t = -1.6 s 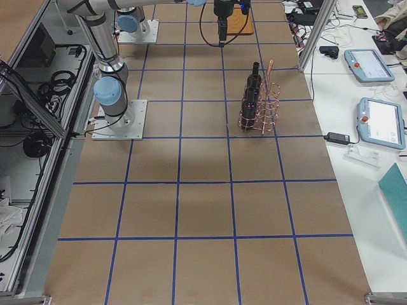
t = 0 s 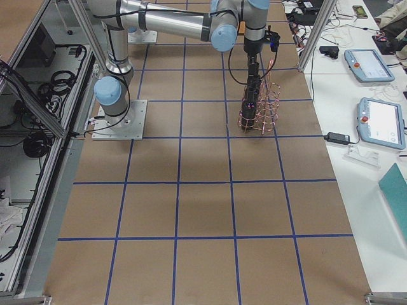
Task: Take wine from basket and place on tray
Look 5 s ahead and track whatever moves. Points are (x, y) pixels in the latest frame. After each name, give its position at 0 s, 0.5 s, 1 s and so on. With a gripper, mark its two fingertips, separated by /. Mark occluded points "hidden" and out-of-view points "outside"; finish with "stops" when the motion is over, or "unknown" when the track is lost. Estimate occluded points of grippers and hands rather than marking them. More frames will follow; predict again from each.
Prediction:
dark wine bottle: (251, 99) (251, 99) (251, 99) (251, 99) (252, 96) (253, 91) (250, 81) (236, 65) (222, 48) (215, 42) (214, 45)
right gripper: (252, 74)/(252, 69) (253, 78)/(253, 72) (254, 81)/(254, 75) (255, 82)/(255, 78) (256, 79)/(256, 75) (257, 73)/(257, 70) (253, 63)/(253, 60) (238, 46)/(238, 44) (223, 29)/(223, 27) (215, 23)/(215, 20) (214, 27)/(214, 24)

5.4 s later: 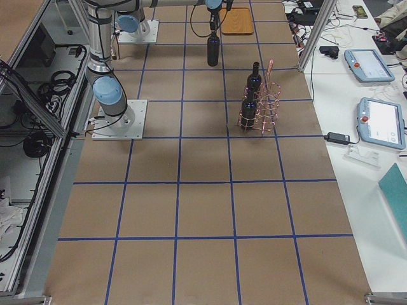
dark wine bottle: (213, 48) (213, 48) (213, 48) (213, 48) (213, 48) (213, 48) (213, 48) (217, 45) (221, 42) (226, 30) (232, 18)
right gripper: (214, 30)/(214, 27) (216, 33)/(216, 29) (219, 35)/(219, 31) (222, 37)/(222, 33) stops
left gripper: outside outside outside outside (216, 22)/(216, 18) (214, 26)/(214, 22) (213, 30)/(213, 27) (217, 26)/(217, 24) (221, 24)/(221, 21) outside outside

